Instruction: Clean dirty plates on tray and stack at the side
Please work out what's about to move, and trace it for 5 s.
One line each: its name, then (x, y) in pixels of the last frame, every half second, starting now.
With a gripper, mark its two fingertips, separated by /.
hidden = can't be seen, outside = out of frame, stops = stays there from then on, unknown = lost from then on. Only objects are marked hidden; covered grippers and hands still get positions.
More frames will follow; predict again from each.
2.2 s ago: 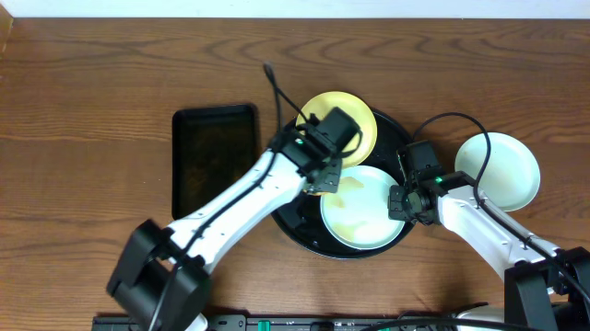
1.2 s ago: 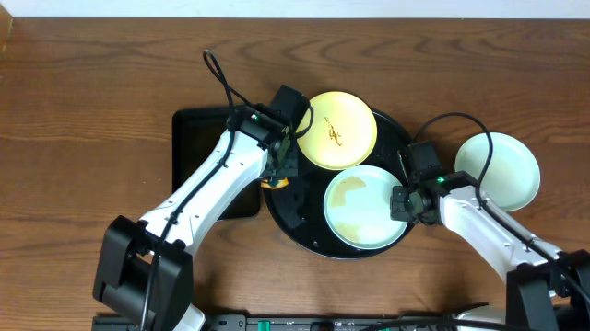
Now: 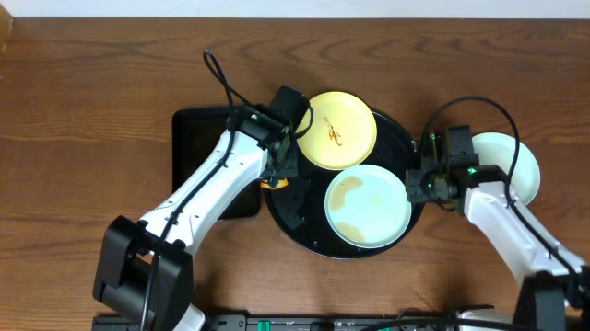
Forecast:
pale green plate: (368, 206) (360, 206) (373, 193) (386, 180) (383, 173) (377, 165) (368, 157) (373, 154) (374, 154) (405, 157) (486, 158)
robot's right gripper: (409, 185)/(419, 185) (395, 194)/(395, 194) (404, 188)/(404, 188) (426, 167)/(426, 167) (421, 153)/(421, 153) (410, 149)/(410, 149) (398, 149)/(398, 149) (403, 148)/(403, 148) (404, 148)/(404, 148) (433, 150)/(433, 150) (538, 167)/(538, 167)

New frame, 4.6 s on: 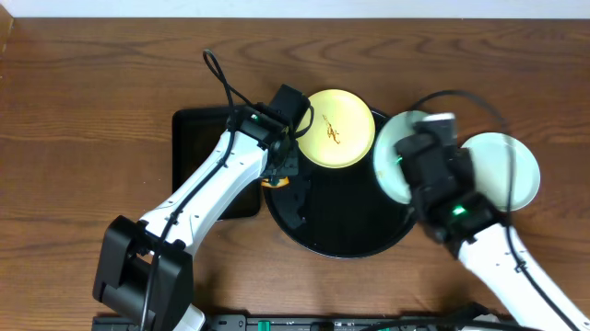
pale green plate: (412, 158) (504, 158) (496, 173) stops
green and orange sponge: (276, 176) (276, 176) (276, 176) (233, 152) (211, 155) (213, 162) (211, 167) (208, 170) (222, 150) (231, 159) (217, 170)
robot's left gripper: (270, 168)/(272, 168) (270, 168)/(272, 168) (270, 168)/(272, 168) (234, 151)/(235, 150) (206, 153)/(208, 153) (202, 167)/(204, 166) (202, 159)/(203, 159) (204, 169)/(206, 169) (215, 150)/(217, 149) (223, 168)/(225, 167) (208, 171)/(209, 170)
robot's right gripper: (449, 149)/(449, 149) (554, 173)/(554, 173) (537, 165)/(550, 177) (448, 154)/(462, 160) (404, 163)/(417, 164) (404, 163)/(416, 164) stops

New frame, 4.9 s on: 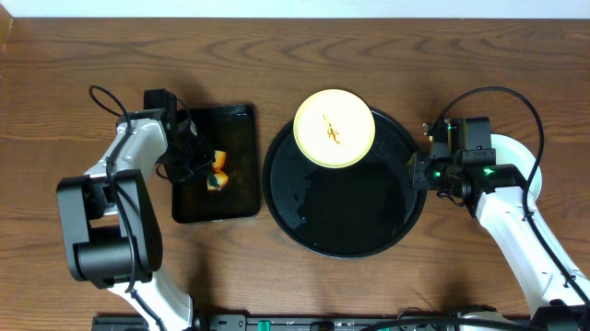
yellow plate: (334, 129) (334, 129) (334, 129) (332, 131) (330, 135) (332, 155) (328, 170) (324, 178) stops
green and orange sponge: (217, 170) (216, 169) (216, 169) (216, 168) (216, 168) (227, 159) (282, 158) (330, 168) (342, 185) (324, 175) (305, 172)
robot's left gripper: (209, 174)/(210, 173) (207, 168)/(209, 167) (209, 169)/(211, 168) (209, 169)/(211, 168) (209, 169)/(211, 169) (213, 167)/(215, 166) (293, 154)/(295, 154) (320, 164)/(322, 164) (340, 192)/(341, 192) (315, 174)/(317, 174) (292, 177)/(293, 177)
robot's right gripper: (406, 167)/(417, 168) (397, 154)/(414, 155) (390, 121)/(413, 120) (374, 124)/(394, 127) (366, 141)/(368, 142) (368, 161)/(368, 161) (366, 181)/(366, 181) (362, 184)/(362, 184) stops

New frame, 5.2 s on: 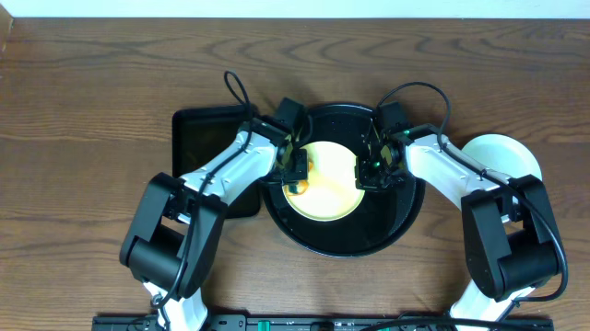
yellow plate: (323, 181) (323, 181) (323, 181) (330, 182) (359, 165) (387, 148) (394, 142) stops
green and orange sponge: (299, 177) (267, 165) (231, 156) (227, 151) (228, 157) (229, 162) (228, 165) (227, 167) (218, 170) (207, 173) (230, 175)
robot's left gripper: (289, 178)/(290, 178) (258, 162)/(259, 162) (222, 154)/(224, 154) (221, 156)/(222, 155) (229, 168)/(230, 167) (225, 170)/(226, 169) (221, 174)/(222, 173) (219, 175)/(220, 174) (206, 168)/(207, 167) (201, 174)/(203, 173) (230, 174)/(232, 174)
robot's right gripper: (362, 187)/(362, 187) (355, 185)/(364, 186) (361, 182)/(361, 182) (373, 180)/(373, 180) (409, 149)/(409, 149) (432, 132)/(432, 132) (441, 124)/(441, 124) (433, 122)/(433, 122) stops

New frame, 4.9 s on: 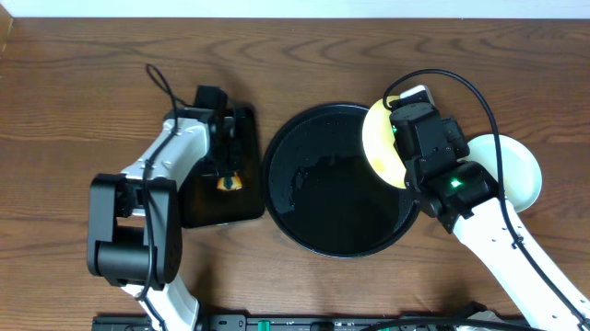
yellow plate: (398, 143) (398, 144) (398, 144) (387, 143) (376, 142) (408, 150) (450, 161) (492, 172) (501, 174) stops
robot's left gripper: (227, 174)/(229, 174) (219, 175)/(236, 175) (203, 172)/(235, 171) (198, 171)/(231, 170) (198, 171)/(232, 170) (198, 172)/(232, 170) (197, 172)/(232, 170) (198, 172)/(233, 170) (177, 176)/(217, 166) (173, 198)/(213, 185) (160, 206)/(203, 197)
robot's right gripper: (434, 125)/(434, 125) (434, 126)/(434, 126) (434, 127)/(434, 127) (432, 125)/(432, 125) (403, 121)/(403, 121) (462, 122)/(462, 122) (546, 152)/(546, 152) (539, 156)/(555, 169) (469, 160)/(491, 173) (443, 173)/(478, 183) (431, 194)/(480, 203)

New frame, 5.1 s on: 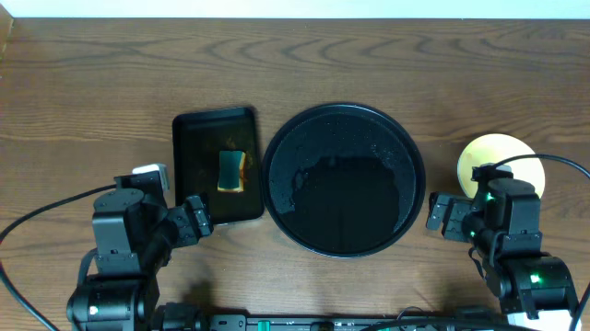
robot's left gripper: (159, 206)/(203, 197) (159, 207)/(203, 197) (159, 207)/(203, 197) (159, 207)/(203, 198) (159, 207)/(203, 198) (159, 207)/(203, 198) (159, 207)/(203, 198) (159, 214)/(203, 205) (169, 212)/(211, 206) (165, 183)/(207, 181) (168, 189)/(210, 188)
robot's right gripper: (432, 196)/(481, 206) (432, 198)/(481, 208) (435, 202)/(485, 211) (438, 187)/(486, 191) (427, 188)/(478, 186) stops

